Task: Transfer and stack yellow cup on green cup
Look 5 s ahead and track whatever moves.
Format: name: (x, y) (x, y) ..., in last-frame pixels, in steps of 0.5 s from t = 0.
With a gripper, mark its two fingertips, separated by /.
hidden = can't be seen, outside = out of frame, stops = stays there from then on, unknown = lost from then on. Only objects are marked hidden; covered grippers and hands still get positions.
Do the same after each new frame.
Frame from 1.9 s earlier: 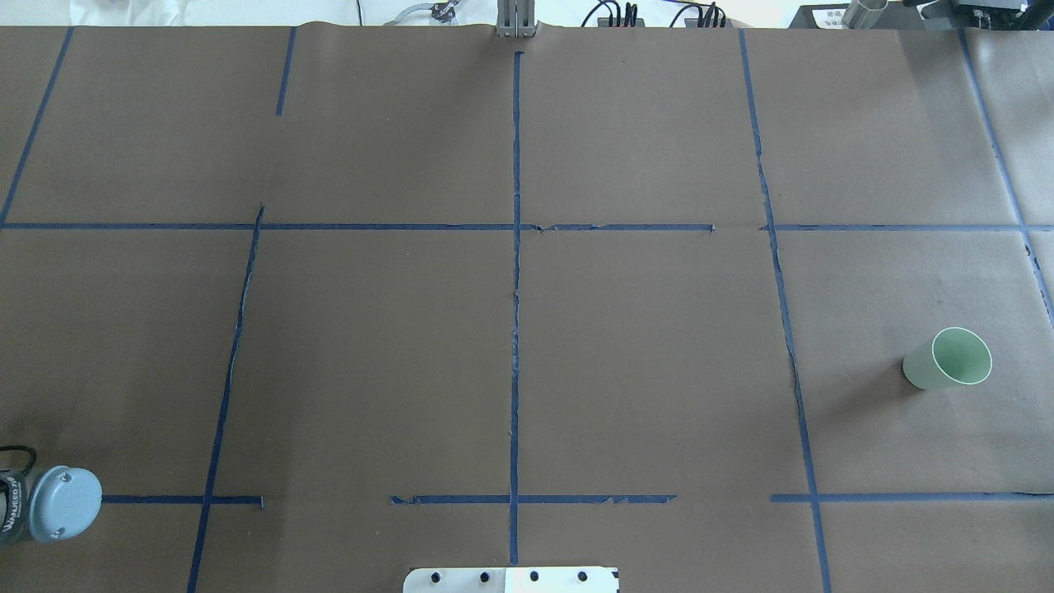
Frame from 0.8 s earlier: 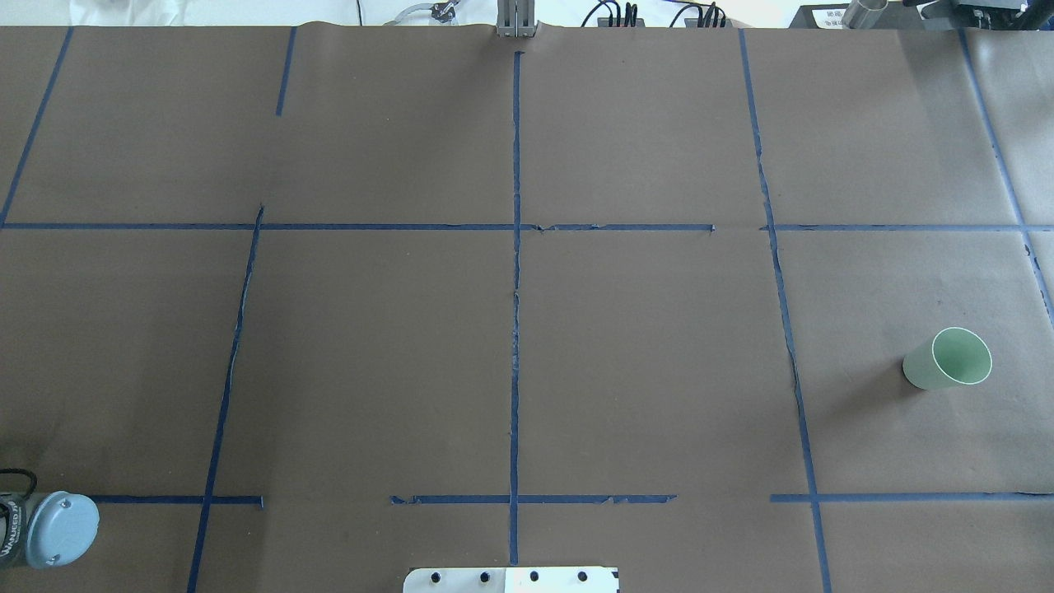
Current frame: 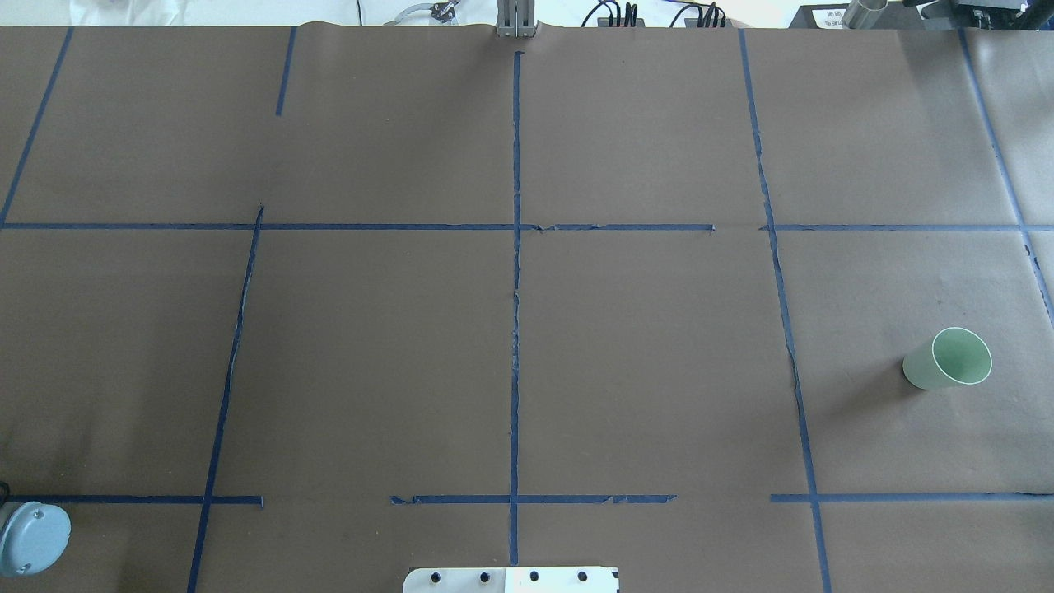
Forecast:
yellow cup: hidden hidden hidden hidden hidden hidden hidden hidden hidden (63, 5) (214, 1)

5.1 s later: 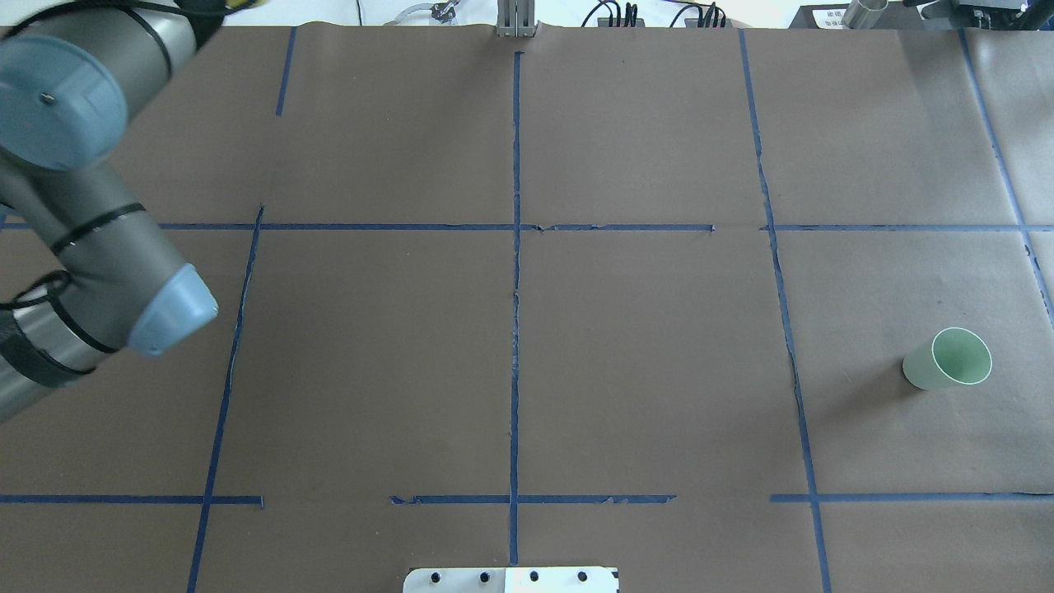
yellow cup: (235, 0) (374, 10) (448, 54) (490, 92) (505, 111) (507, 117) (509, 123) stops
robot's left gripper: outside (362, 13)/(417, 11) (439, 61)/(493, 61) (472, 94)/(524, 95) (487, 114)/(538, 114) (489, 119)/(540, 120) stops
robot's right gripper: outside (1042, 186)/outside (890, 136)/(957, 136) (738, 104)/(816, 108) (588, 69)/(668, 74) (520, 111)/(600, 112) (499, 106)/(578, 106) (508, 106)/(580, 106) (508, 119)/(574, 118) (511, 121)/(556, 122) (513, 121)/(553, 121)

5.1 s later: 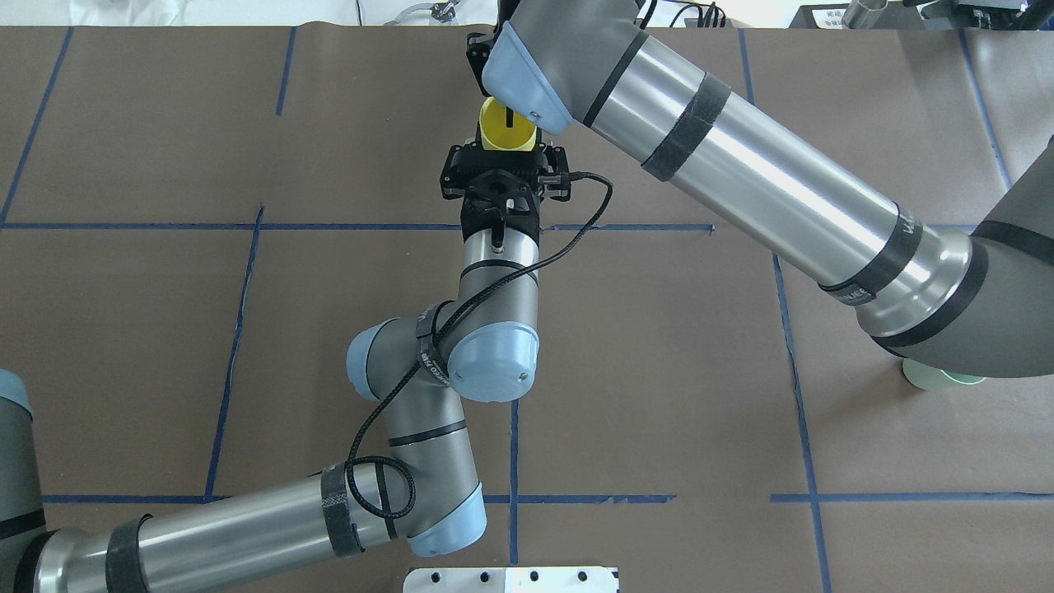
yellow cup: (509, 125) (509, 127) (509, 127) (506, 125) (503, 97) (512, 18) (613, 36) (741, 115) (877, 215) (943, 282) (974, 317)
robot's left gripper: (489, 124)/(540, 125) (489, 125)/(540, 126) (488, 126)/(539, 126) (483, 128)/(541, 129) (467, 137)/(538, 139) (460, 142)/(530, 145) (453, 113)/(528, 123) (408, 115)/(482, 130) (397, 123)/(465, 133) (369, 164)/(434, 166) (347, 192)/(414, 190)
robot's right gripper: (513, 121)/(552, 121) (518, 122)/(549, 122) (525, 123)/(543, 123) (538, 123)/(541, 123) (531, 100)/(533, 100) outside (648, 22)/(650, 22) (774, 111)/(776, 111) (911, 208)/(913, 208) (987, 284)/(988, 283) (1006, 312)/(1008, 311)

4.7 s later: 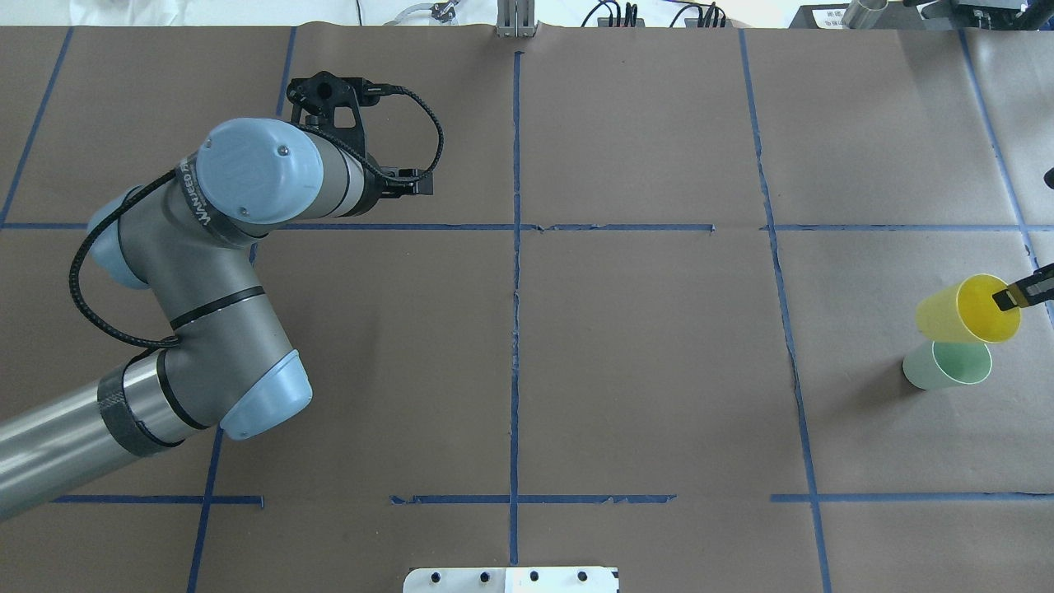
yellow cup: (968, 310) (978, 323) (986, 334) (982, 343) (963, 354) stops
robot's left gripper: (354, 184)/(420, 183) (348, 193)/(414, 190) (350, 195)/(417, 189) (351, 196)/(417, 190) (350, 197)/(416, 191) (314, 196)/(383, 199) (179, 175)/(249, 198) outside/(26, 214) outside outside outside
robot's right gripper: (1000, 301)/(1001, 301) (1009, 316)/(1011, 315) (1019, 327)/(1021, 327) (1023, 336)/(1025, 335) (1013, 343)/(1041, 334) (1036, 343)/outside outside outside stops

